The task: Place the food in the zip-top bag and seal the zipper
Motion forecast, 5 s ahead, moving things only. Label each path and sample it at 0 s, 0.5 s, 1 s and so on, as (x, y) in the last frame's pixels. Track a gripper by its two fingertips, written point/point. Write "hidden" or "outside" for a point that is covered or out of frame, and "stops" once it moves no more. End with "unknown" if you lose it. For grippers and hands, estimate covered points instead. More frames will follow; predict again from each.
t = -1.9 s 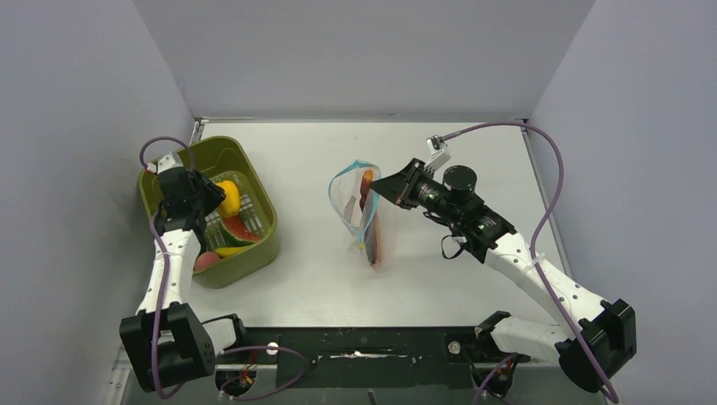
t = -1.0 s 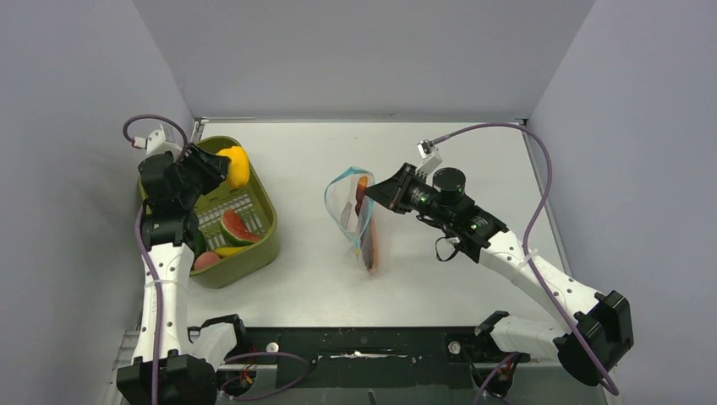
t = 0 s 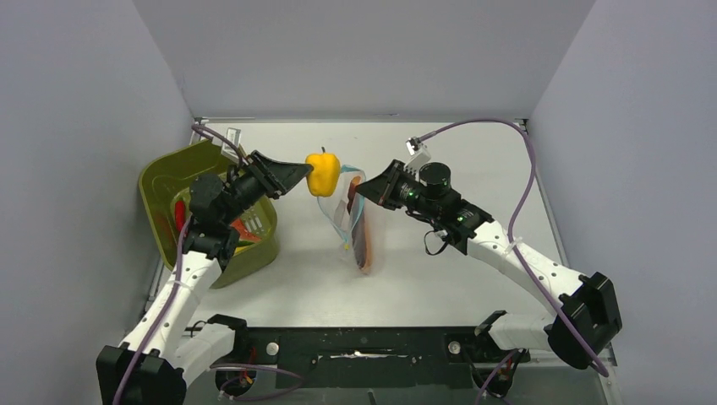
clear zip-top bag with blue zipper: (351, 216) (351, 214) (351, 215) (351, 214) (352, 213) (340, 205) (345, 204) (359, 210) (363, 217) (368, 218) (373, 218)
yellow bell pepper: (323, 173) (337, 186) (339, 194) (342, 201) (344, 206) (331, 215) (339, 226) (363, 232) (371, 241) (375, 241) (378, 241)
dark red and orange food piece: (355, 198) (355, 195) (358, 195) (357, 193) (357, 193) (340, 181) (341, 181) (361, 189) (365, 199) (370, 199) (376, 199)
gray toy fish: (360, 241) (359, 237) (361, 237) (361, 236) (362, 236) (328, 228) (328, 231) (355, 239) (364, 246) (368, 246) (371, 244)
robot's left gripper: (307, 166)/(310, 165) (322, 178)/(326, 177) (325, 190)/(330, 189) (316, 182)/(326, 181) (312, 188)/(326, 187) (326, 181)/(326, 181) (329, 185)/(329, 185) (316, 186)/(327, 186) (272, 171)/(295, 168) (211, 185)/(228, 174) (205, 217)/(221, 201)
robot's right gripper: (357, 189)/(357, 189) (358, 186)/(358, 186) (357, 185)/(357, 185) (357, 185)/(357, 185) (359, 184)/(359, 184) (361, 185)/(361, 185) (367, 183)/(367, 183) (368, 185)/(368, 185) (370, 190)/(370, 190) (377, 187)/(377, 187) (380, 189)/(380, 189)

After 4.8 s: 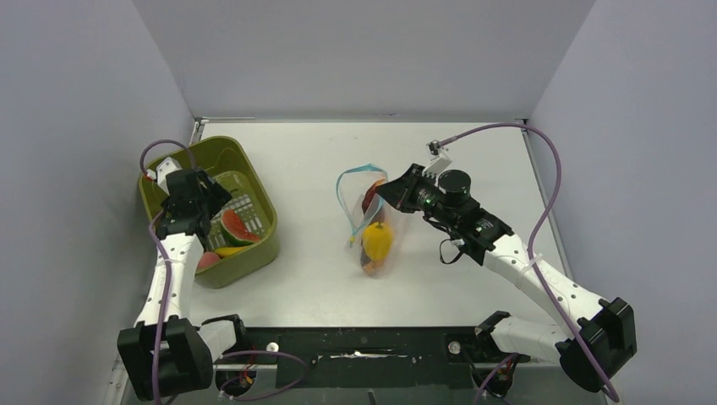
clear zip-top bag with blue zipper: (371, 217) (378, 221) (384, 224) (385, 224) (389, 224) (393, 220) (401, 194) (402, 192) (399, 206) (390, 217) (383, 226)
yellow bell pepper: (378, 241) (380, 242) (382, 243) (383, 242) (385, 241) (390, 238) (406, 216) (410, 215) (407, 229) (401, 239) (397, 247)
watermelon slice: (237, 229) (237, 229) (237, 229) (237, 229) (237, 229) (237, 229) (238, 229) (240, 228) (242, 216) (244, 196) (248, 179)
dark red and orange food piece: (373, 198) (381, 202) (388, 205) (391, 207) (395, 207) (402, 205) (405, 182) (404, 176) (400, 189) (389, 198) (380, 206)
gray toy fish: (370, 245) (374, 242) (378, 239) (378, 238) (380, 236) (384, 232) (400, 215) (401, 217) (398, 231) (393, 241) (389, 249)
robot's left gripper: (204, 210)/(221, 194) (205, 222)/(222, 206) (205, 229)/(223, 214) (205, 220)/(224, 208) (205, 221)/(225, 209) (203, 228)/(219, 211) (216, 227)/(233, 213) (222, 226)/(228, 222) (221, 214)/(225, 212) (219, 197)/(223, 195) (229, 174)/(233, 172)
robot's right gripper: (379, 188)/(379, 188) (384, 190)/(384, 190) (397, 190)/(397, 190) (398, 189)/(398, 189) (404, 187)/(404, 187) (411, 187)/(411, 187) (413, 160)/(413, 160) (414, 164)/(414, 164) (413, 177)/(413, 177) (404, 190)/(404, 190) (389, 199)/(389, 199)

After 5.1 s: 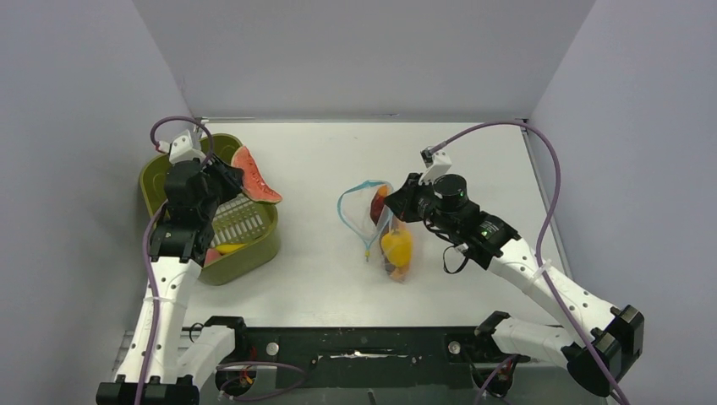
clear zip-top bag with blue zipper: (382, 227) (382, 226) (369, 217) (367, 215) (366, 216) (369, 212) (376, 218) (379, 223) (383, 226) stops
yellow bell pepper: (397, 247) (397, 248) (378, 241) (378, 237) (374, 239) (381, 234) (386, 244) (387, 249) (389, 252) (392, 253) (396, 250)
watermelon slice: (253, 178) (297, 180) (336, 185) (347, 191) (353, 200) (362, 198) (371, 203) (375, 207) stops
dark red and orange food piece: (380, 207) (384, 210) (365, 198) (363, 195) (367, 196) (375, 193) (383, 200) (386, 205) stops
gray toy fish: (389, 249) (389, 244) (371, 244) (370, 241) (368, 242) (373, 236) (377, 245) (378, 249) (380, 251) (383, 251) (387, 248)
robot's left gripper: (235, 173)/(239, 170) (280, 172)/(284, 170) (321, 174)/(325, 173) (333, 181)/(339, 181) (324, 178)/(338, 178) (294, 186)/(317, 183) (219, 195)/(244, 185) (184, 205)/(202, 198) (175, 209)/(191, 205) (174, 204)/(189, 201) (173, 210)/(185, 207)
robot's right gripper: (386, 199)/(386, 199) (376, 194)/(376, 194) (370, 188)/(370, 188) (368, 187)/(368, 187) (369, 187)/(369, 187) (379, 187)/(379, 187) (387, 196)/(387, 196) (390, 198)/(390, 198) (394, 200)/(394, 200) stops

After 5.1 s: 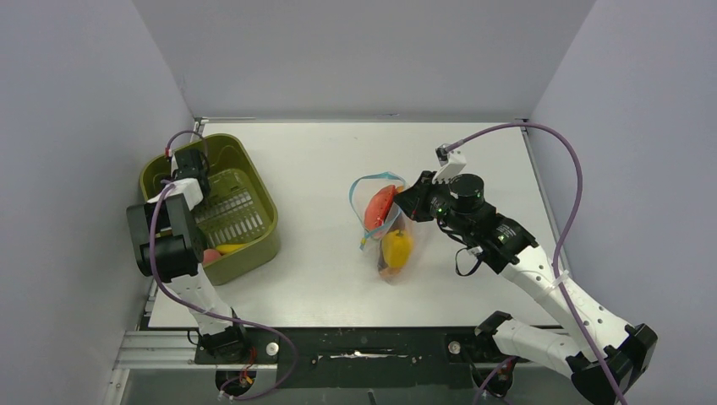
olive green plastic bin: (210, 209) (212, 208) (223, 205) (234, 201) stops
watermelon slice: (380, 208) (382, 208) (382, 208) (382, 208) (378, 209) (373, 210) (369, 211) (364, 210) (365, 211) (371, 208) (373, 209)
red chili pepper: hidden hidden hidden (216, 192) (252, 180) (289, 167) (327, 161) (365, 188) (372, 199) (376, 212) (379, 218)
yellow banana: (232, 248) (234, 247) (244, 244) (254, 241) (254, 241) (254, 241) (254, 241) hidden hidden (254, 241) (254, 241)
pink peach: (208, 260) (211, 258) (221, 255) (231, 252) (231, 252) (231, 252) (231, 252) hidden (231, 252) stops
robot's left gripper: (173, 210)/(184, 208) (179, 206)/(186, 205) (197, 194)/(203, 193) (201, 171)/(207, 168) (216, 150)/(221, 147) (264, 133)/(269, 133) (323, 143)/(328, 145) (363, 174)/(367, 176) (366, 185)/(371, 187) (373, 197)/(377, 200) (371, 201)/(383, 206)

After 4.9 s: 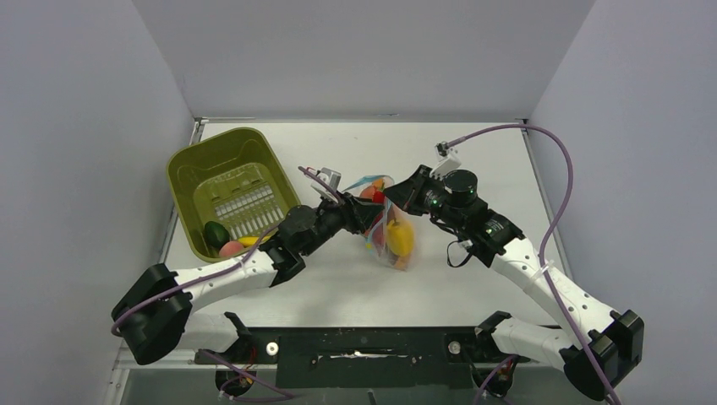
clear zip-top bag with blue zipper: (381, 220) (386, 223) (387, 225) (388, 228) (389, 230) (392, 226) (395, 217) (398, 215) stops
yellow bell pepper: (400, 237) (400, 244) (402, 248) (403, 252) (404, 254) (406, 251) (407, 242) (408, 240) (410, 239) stops
watermelon slice: (372, 208) (377, 215) (381, 218) (383, 223) (384, 224) (388, 220) (390, 212) (393, 211) (396, 209) stops
red chili pepper: (379, 218) (380, 219) (383, 219) (384, 221) (385, 223) (388, 218) (391, 209) (392, 206) (396, 204) stops
dark green avocado: (216, 236) (216, 236) (216, 236) hidden hidden (216, 236) (216, 236) (216, 236) (216, 236) (218, 233) (223, 207)
dark red and orange food piece: (381, 198) (387, 200) (393, 202) (397, 207) (398, 210) (401, 207) (405, 201) (409, 200) stops
robot's left gripper: (373, 200)/(382, 204) (361, 191)/(375, 196) (315, 178)/(335, 179) (264, 187)/(282, 182) (260, 187)/(273, 182) (243, 203)/(256, 196) (245, 229)/(261, 221) (212, 220)/(233, 210) (206, 240)/(226, 231) (210, 239)/(225, 232) (215, 211)/(230, 203)
robot's right gripper: (386, 191)/(386, 191) (392, 193)/(392, 193) (398, 195)/(398, 195) (399, 196)/(399, 196) (399, 198)/(399, 198) (401, 188)/(401, 188) (408, 178)/(408, 178) (409, 175)/(409, 175) (416, 175)/(416, 175) stops

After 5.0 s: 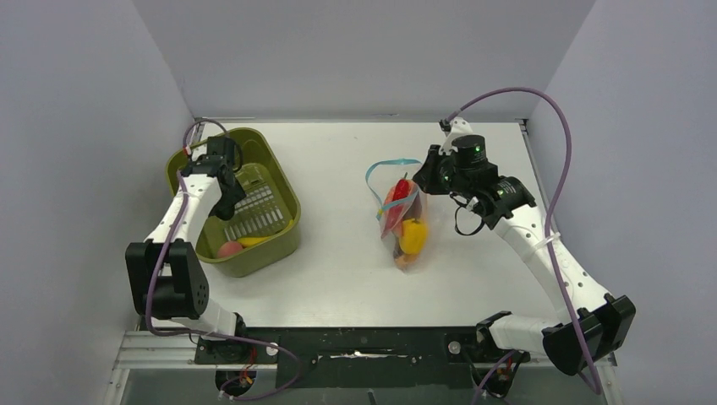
clear zip-top bag with blue zipper: (401, 210) (395, 211) (388, 207) (382, 199) (382, 197) (384, 196) (383, 197) (382, 196) (381, 191) stops
olive green plastic bin: (234, 201) (234, 201) (234, 201) (234, 201) (234, 201) (234, 201) (234, 201) (234, 201) (246, 197) (262, 190) (269, 189)
yellow bell pepper: (413, 236) (411, 235) (406, 231) (397, 220) (396, 217) (400, 216) (402, 218) (404, 216) (403, 212) (405, 211) (409, 208)
watermelon slice: (398, 207) (392, 206) (384, 203) (377, 194) (376, 190) (378, 188) (378, 190) (378, 188) (377, 184) stops
red chili pepper: (398, 204) (392, 205) (384, 203) (378, 195) (377, 193) (377, 193) (367, 193) (363, 192) (362, 188) stops
dark green avocado: (223, 207) (238, 167) (278, 143) (341, 156) (362, 169) (368, 181) (376, 197) (380, 203) (380, 200) stops
dark red and orange food piece: (411, 198) (405, 194) (397, 188) (389, 178) (385, 174) (388, 173) (388, 173) (388, 170) (388, 166) stops
gray toy fish: (403, 235) (402, 236) (397, 234) (388, 224) (387, 221) (391, 221) (391, 221) (394, 219) (392, 216) (394, 215) (398, 213)
robot's left gripper: (215, 212)/(230, 203) (230, 182)/(246, 173) (275, 147)/(287, 141) (341, 162)/(351, 160) (360, 174)/(370, 172) (355, 178)/(371, 177) (324, 153)/(339, 150) (272, 173)/(288, 166) (285, 181)/(287, 180) (297, 204)/(299, 205) (286, 223)/(287, 225)
robot's right gripper: (417, 177)/(417, 177) (412, 179)/(412, 179) (397, 175)/(397, 175) (392, 169)/(392, 169) (390, 167)/(390, 167) (390, 164)/(390, 164) (391, 165)/(391, 165) (394, 164)/(394, 164) (397, 160)/(397, 160) (399, 160)/(399, 160) (403, 158)/(403, 158)

